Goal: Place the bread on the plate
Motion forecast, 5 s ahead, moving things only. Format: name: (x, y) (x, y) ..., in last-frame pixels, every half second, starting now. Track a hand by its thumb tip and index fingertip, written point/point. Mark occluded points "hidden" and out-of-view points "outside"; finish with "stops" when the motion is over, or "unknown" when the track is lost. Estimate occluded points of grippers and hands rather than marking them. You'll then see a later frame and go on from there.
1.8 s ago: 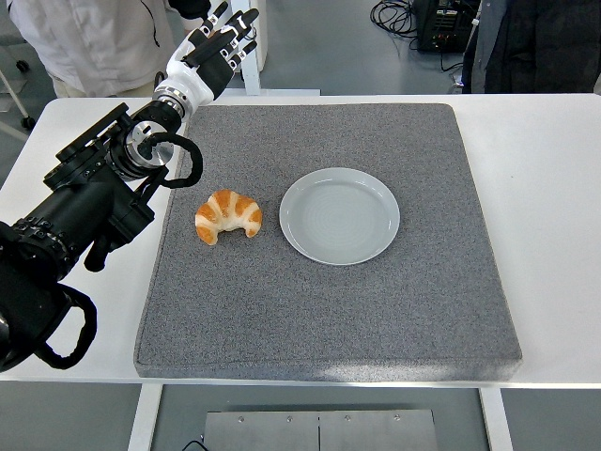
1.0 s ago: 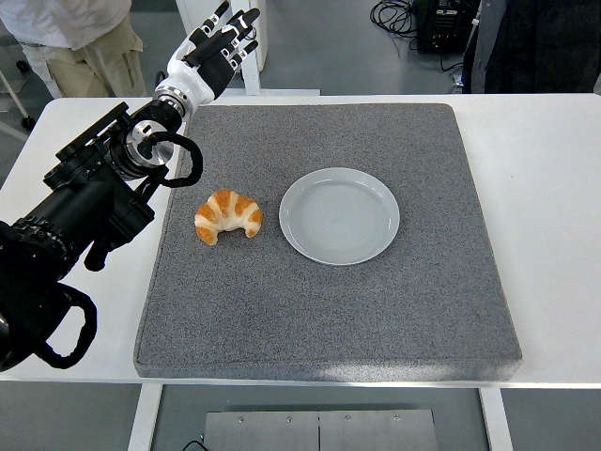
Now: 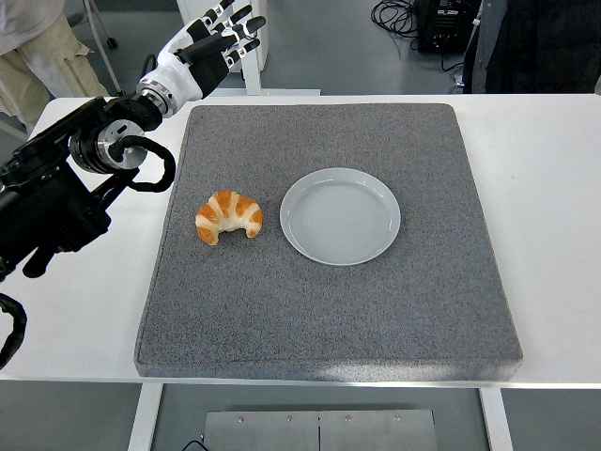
croissant bread: (228, 216) (228, 216) (228, 216) (228, 216) (228, 216) (228, 216) (228, 216) (228, 216) (228, 216) (228, 214) (229, 185)
black and white robot hand: (265, 20)/(233, 0) (269, 62)/(250, 1) (254, 110)/(249, 22) (233, 162)/(248, 67) (221, 210)/(254, 119) (225, 232)/(259, 149) (228, 243)/(261, 164) (232, 238)/(264, 161) (236, 238)/(265, 167) (241, 230)/(260, 194) (241, 199)/(261, 173)

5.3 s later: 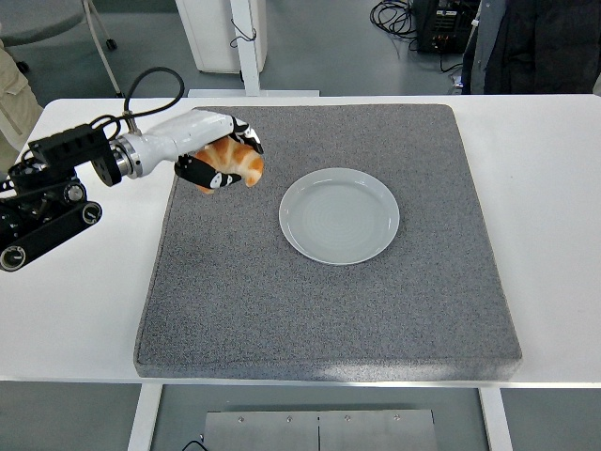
croissant bread: (229, 163) (232, 88) (268, 74) (331, 112) (361, 142) (369, 177) (356, 205) (339, 213) (338, 212) stops
black and white robot hand: (240, 178)/(262, 151) (245, 107)/(270, 78) (280, 96)/(311, 67) (341, 133)/(375, 111) (371, 161)/(405, 141) (378, 192)/(409, 175) (365, 220)/(393, 204) (348, 228)/(373, 212) (347, 228)/(372, 212) (340, 232)/(402, 169) (341, 145)/(392, 55)

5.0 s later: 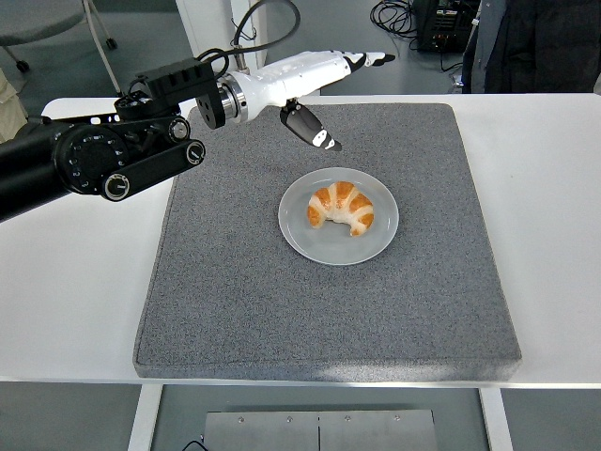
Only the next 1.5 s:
black and white robot hand: (341, 148)/(394, 57) (346, 86)/(343, 0) (306, 26)/(280, 0) (244, 23)/(216, 0)

